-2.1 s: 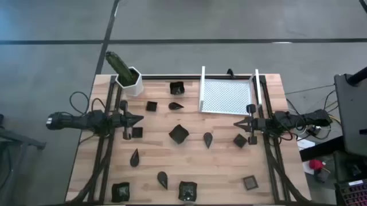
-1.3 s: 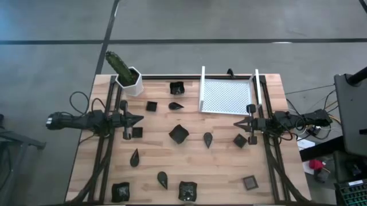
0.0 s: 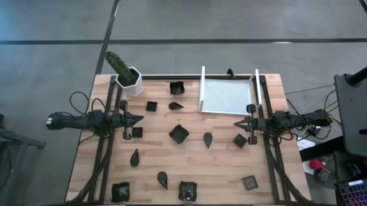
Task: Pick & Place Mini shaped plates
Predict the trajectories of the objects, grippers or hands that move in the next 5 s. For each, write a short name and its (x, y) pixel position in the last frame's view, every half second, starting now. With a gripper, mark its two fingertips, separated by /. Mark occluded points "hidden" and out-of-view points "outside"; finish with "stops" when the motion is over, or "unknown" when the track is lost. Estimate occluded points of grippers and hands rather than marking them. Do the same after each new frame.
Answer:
robot's left gripper: (145, 119)/(145, 119) (145, 119)/(145, 119) (145, 119)/(145, 119) (144, 117)/(144, 117) (145, 113)/(145, 113) (155, 114)/(155, 114) (160, 113)/(160, 113) stops
robot's right gripper: (234, 124)/(234, 124) (238, 116)/(238, 116) (239, 106)/(239, 106) (237, 113)/(237, 113) (240, 124)/(240, 124) (245, 129)/(246, 129) (244, 134)/(247, 133) (242, 138)/(245, 136) (243, 139)/(245, 138) (241, 139)/(241, 139) (235, 135)/(235, 135)

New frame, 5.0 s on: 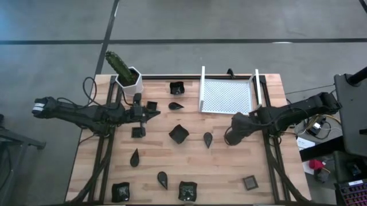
small black square plate: (236, 136) (234, 118) (238, 98) (241, 91) (241, 92) stops
robot's right gripper: (235, 135)/(235, 135) (230, 115)/(230, 115) (236, 87)/(236, 87) (240, 85)/(240, 85) (242, 88)/(242, 88) (242, 91)/(242, 91) stops

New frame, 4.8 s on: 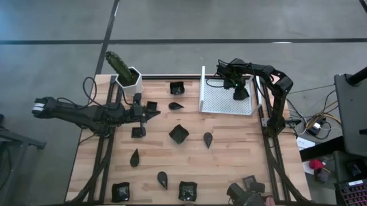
robot's left gripper: (160, 112)/(160, 112) (160, 112)/(160, 112) (160, 112)/(160, 112) (161, 110)/(161, 110) (169, 114)/(169, 114) (169, 115)/(169, 115) (162, 118)/(162, 118) stops
robot's right gripper: (242, 92)/(242, 90) (242, 93)/(243, 90) (239, 89)/(239, 89) (238, 88)/(238, 88) (229, 110)/(229, 110) (223, 122)/(223, 121) (217, 134)/(217, 134) (216, 140)/(216, 140) (214, 141)/(216, 141) (211, 140)/(214, 139) (211, 140)/(211, 140)

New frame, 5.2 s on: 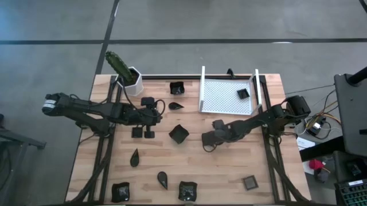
black teardrop plate: (210, 140) (222, 125) (225, 107) (228, 93) stops
robot's left gripper: (162, 118)/(162, 118) (162, 118)/(162, 118) (162, 118)/(162, 118) (162, 118)/(162, 118) (162, 118)/(162, 118) (162, 118)/(162, 118) (162, 118)/(162, 118) (162, 118)/(162, 118) (163, 117)/(163, 118) (170, 125)/(171, 128) (172, 129)/(174, 132)
robot's right gripper: (210, 139)/(210, 139) (222, 122)/(222, 122) (231, 98)/(231, 98) (230, 92)/(230, 92) (231, 95)/(231, 95) (231, 94)/(231, 94) (230, 93)/(232, 94) (229, 88)/(229, 88) (221, 98)/(222, 98) (218, 109)/(218, 109) (218, 109)/(218, 109)

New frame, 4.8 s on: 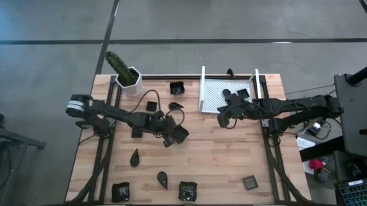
black wavy square plate: (179, 134) (179, 134) (181, 136) (183, 136) (193, 128) (196, 119) (200, 111) (200, 110) stops
robot's left gripper: (172, 129)/(174, 132) (173, 130)/(175, 133) (175, 134)/(176, 134) (180, 132)/(180, 132) (189, 123)/(189, 123) (193, 108)/(193, 108) (196, 104)/(196, 104) (195, 105)/(195, 105) (197, 104)/(197, 104) stops
robot's right gripper: (218, 109)/(218, 109) (218, 109)/(218, 109) (218, 109)/(218, 109) (217, 109)/(218, 109) (213, 113)/(213, 113) (211, 114)/(212, 113) (206, 113)/(208, 109) (207, 110)/(209, 107) (208, 109)/(209, 106) (209, 106)/(210, 105) (210, 104)/(210, 104)

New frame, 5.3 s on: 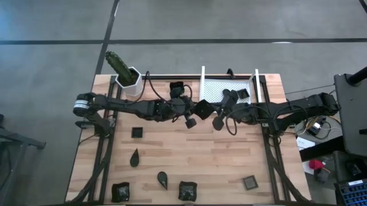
black wavy square plate: (204, 109) (205, 107) (210, 102) (218, 93) (222, 88) (217, 90) (212, 91) stops
robot's left gripper: (197, 102)/(198, 105) (194, 100)/(196, 103) (188, 96)/(190, 100) (183, 94)/(184, 98) (183, 94)/(184, 98) (183, 95)/(184, 98) (183, 95)/(184, 98) (183, 95)/(184, 98) (182, 95)/(184, 99) (169, 102)/(171, 104) (146, 120)/(148, 122)
robot's right gripper: (210, 105)/(210, 104) (212, 103)/(212, 103) (216, 98)/(216, 98) (228, 89)/(228, 89) (228, 87)/(229, 87) (220, 90)/(220, 90) (218, 92)/(218, 92) (216, 93)/(218, 93) (215, 89)/(218, 89) (216, 89)/(216, 89) (213, 98)/(213, 98)

